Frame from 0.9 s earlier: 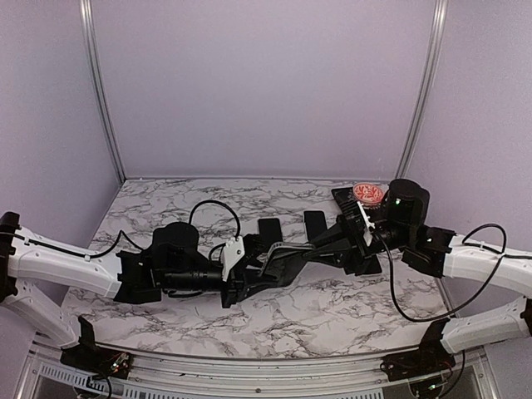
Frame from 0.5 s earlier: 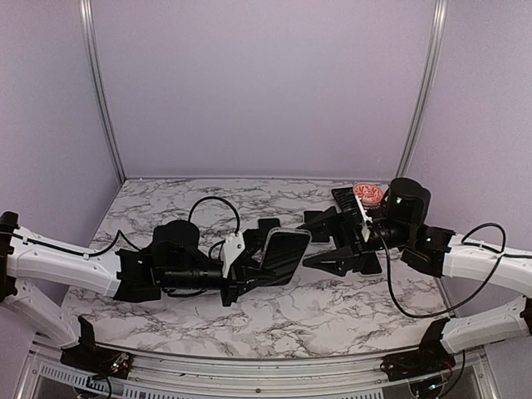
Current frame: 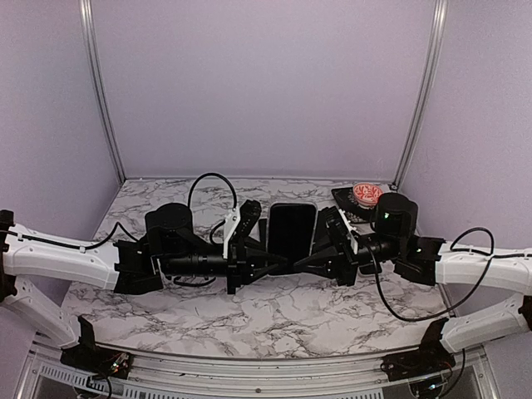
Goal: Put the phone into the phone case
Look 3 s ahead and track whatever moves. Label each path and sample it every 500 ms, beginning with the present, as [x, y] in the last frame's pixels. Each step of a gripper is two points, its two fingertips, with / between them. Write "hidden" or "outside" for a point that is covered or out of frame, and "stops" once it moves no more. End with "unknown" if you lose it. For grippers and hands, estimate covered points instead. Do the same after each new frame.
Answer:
black phone in clear case: [291, 238] [290, 238] [289, 241] [296, 248] [285, 274] [269, 292] [270, 293]
robot's left gripper: [285, 257]/[286, 259] [285, 259]/[286, 261] [284, 259]/[287, 268] [242, 244]/[268, 261] [191, 244]/[226, 250] [181, 246]/[215, 252] [171, 240]/[206, 246]
robot's right gripper: [293, 265]/[293, 263] [300, 260]/[295, 237] [296, 242]/[296, 239] [305, 227]/[306, 226] [285, 281]/[286, 282] [272, 287]/[279, 289] [285, 268]/[306, 270]

